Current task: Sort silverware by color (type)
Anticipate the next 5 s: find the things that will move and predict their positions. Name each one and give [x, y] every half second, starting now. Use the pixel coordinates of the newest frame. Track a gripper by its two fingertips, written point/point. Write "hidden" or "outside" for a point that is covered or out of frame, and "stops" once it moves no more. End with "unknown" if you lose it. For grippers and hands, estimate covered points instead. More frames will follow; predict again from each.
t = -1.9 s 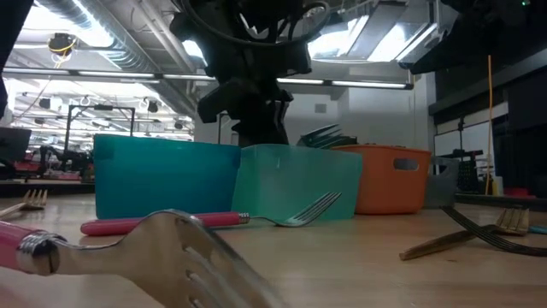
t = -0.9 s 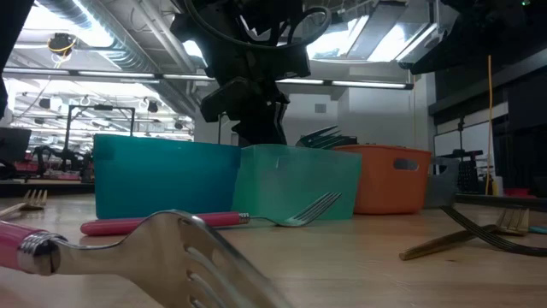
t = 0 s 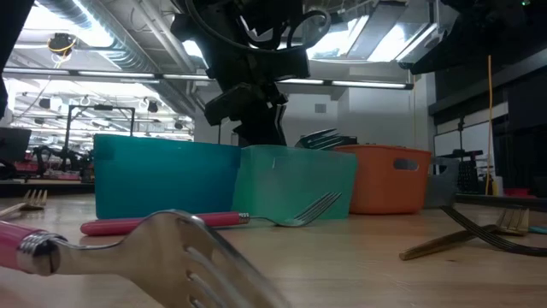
robot's left gripper: [287, 166]/[287, 166] [288, 166]/[287, 166] [288, 165]/[287, 167] [295, 131]/[294, 132] [275, 99]/[276, 98] [248, 124]/[251, 123] [272, 128]/[275, 127] [275, 173]/[278, 173] [272, 187]/[275, 187] [271, 195]/[273, 196] [269, 201]/[270, 201]

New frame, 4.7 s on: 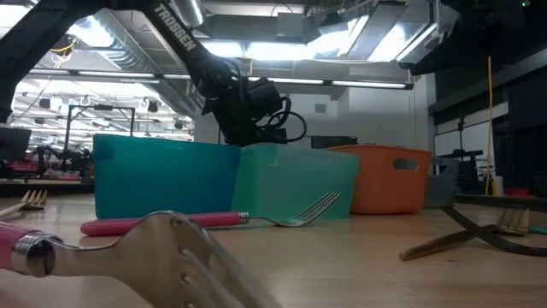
orange-handled fork: hidden hidden hidden hidden [315, 114] [338, 94] [354, 79] [360, 74] [361, 73] [361, 70] [362, 68]
robot's left gripper: [270, 200]/[272, 201] [269, 201]/[270, 201] [269, 201]/[269, 201] [277, 180]/[278, 180] [303, 131]/[303, 131] [335, 104]/[334, 104] [352, 88]/[351, 88] [353, 86]/[352, 87] [355, 82]/[355, 83] [359, 76]/[359, 77] [360, 75]/[360, 76]
robot's right gripper: [418, 67]/[415, 70] [419, 70]/[417, 72] [419, 70]/[417, 72] [417, 66]/[415, 69] [403, 28]/[402, 34] [394, 8]/[393, 17] [383, 37]/[381, 49] [377, 61]/[374, 74] [376, 58]/[372, 71] [377, 58]/[373, 71] [376, 63]/[374, 68]

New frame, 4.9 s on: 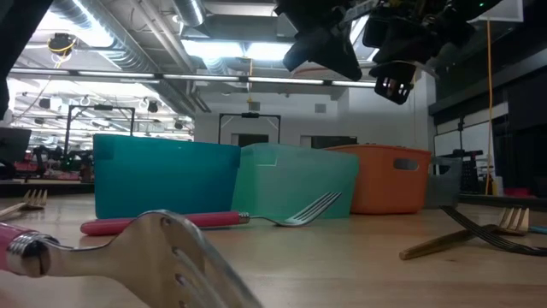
orange-handled fork: [362, 67] [362, 71] [360, 83] [369, 111] [386, 140] [402, 166] hidden hidden hidden hidden hidden
robot's left gripper: [360, 75]/[360, 76] [361, 74]/[360, 76] [354, 72]/[354, 74] [356, 70]/[355, 72] [343, 88]/[342, 89] [344, 88]/[344, 88] [345, 88]/[344, 88] [345, 88]/[344, 89] [344, 88]/[344, 88] [348, 85]/[349, 85] [342, 82]/[344, 83]
robot's right gripper: [376, 60]/[374, 69] [373, 68]/[373, 69] [367, 81]/[367, 81] [375, 113]/[375, 113] [400, 145]/[400, 145] [400, 166]/[400, 166] [404, 178]/[404, 178] stops

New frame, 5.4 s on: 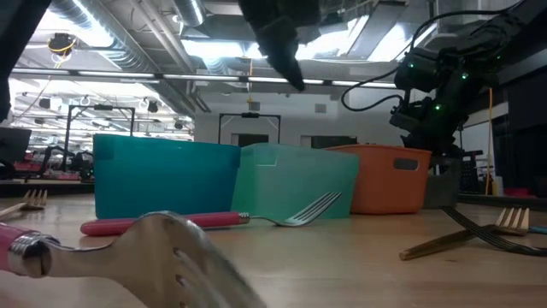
orange-handled fork: hidden hidden hidden hidden hidden hidden hidden hidden hidden [306, 135] [326, 115]
robot's left gripper: [302, 91]/[303, 91] [272, 121]/[277, 120] [252, 168]/[258, 167] [252, 182]/[259, 181] [250, 186]/[257, 186] [251, 196]/[258, 196] [250, 200]/[257, 201] [252, 200]/[255, 200] [262, 188]/[263, 188] [288, 158]/[288, 158] [323, 118]/[323, 118]
robot's right gripper: [404, 179]/[408, 180] [403, 179]/[408, 180] [403, 178]/[408, 180] [403, 178]/[407, 180] [403, 178]/[407, 180] [403, 178]/[407, 180] [402, 178]/[407, 180] [402, 178]/[407, 180] [400, 171]/[405, 173] [396, 135]/[399, 138] [389, 85]/[392, 90]

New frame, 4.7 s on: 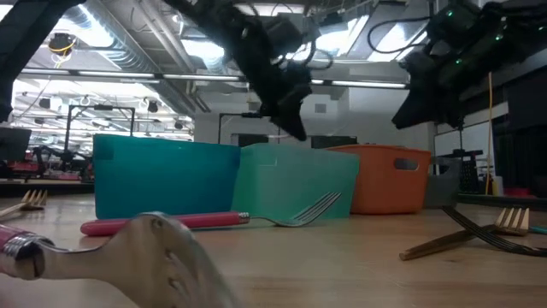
orange-handled fork: [306, 135] [339, 102] [354, 87] [355, 86] [356, 85] [356, 83] [357, 83] [358, 82] [359, 82] [358, 93] [363, 109]
robot's left gripper: [304, 139]/[305, 139] [334, 109]/[334, 109] [346, 96]/[345, 96] [348, 93]/[347, 93] [347, 93]/[347, 94] [350, 90]/[349, 91] [351, 90]/[350, 90] [351, 89]/[351, 90] [354, 87]/[351, 90] [350, 88]/[348, 92] [349, 89]/[347, 92]
robot's right gripper: [396, 121]/[399, 125] [380, 60]/[382, 66] [368, 63]/[369, 71] [356, 72]/[356, 82] [362, 66]/[361, 77] [365, 64]/[364, 75] [364, 70]/[363, 74] [362, 74]/[362, 74] [359, 75]/[359, 75] [356, 82]/[356, 82] [360, 109]/[360, 109]

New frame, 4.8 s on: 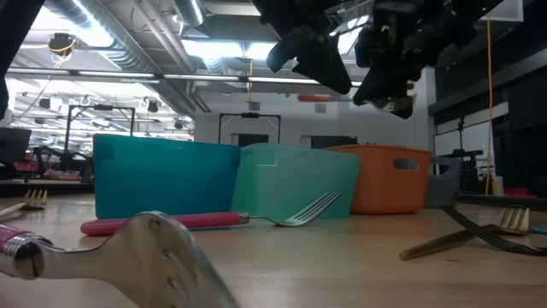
orange-handled fork: [357, 100] [371, 122] [385, 144] [398, 166] hidden hidden hidden hidden hidden hidden hidden
robot's left gripper: [349, 89]/[347, 92] [349, 89]/[347, 92] [348, 89]/[347, 93] [348, 89]/[347, 92] [348, 89]/[347, 92] [348, 89]/[347, 93] [348, 89]/[347, 93] [348, 89]/[347, 93] [348, 89]/[347, 93] [321, 64]/[319, 66] [254, 23]/[252, 21]
robot's right gripper: [357, 99]/[357, 99] [373, 133]/[373, 133] [399, 156]/[399, 156] [405, 176]/[405, 176] [406, 188]/[406, 188] [405, 191]/[405, 191] [405, 191]/[405, 191] [403, 190]/[408, 191] [392, 178]/[397, 180] [382, 146]/[386, 149] [369, 110]/[372, 114]

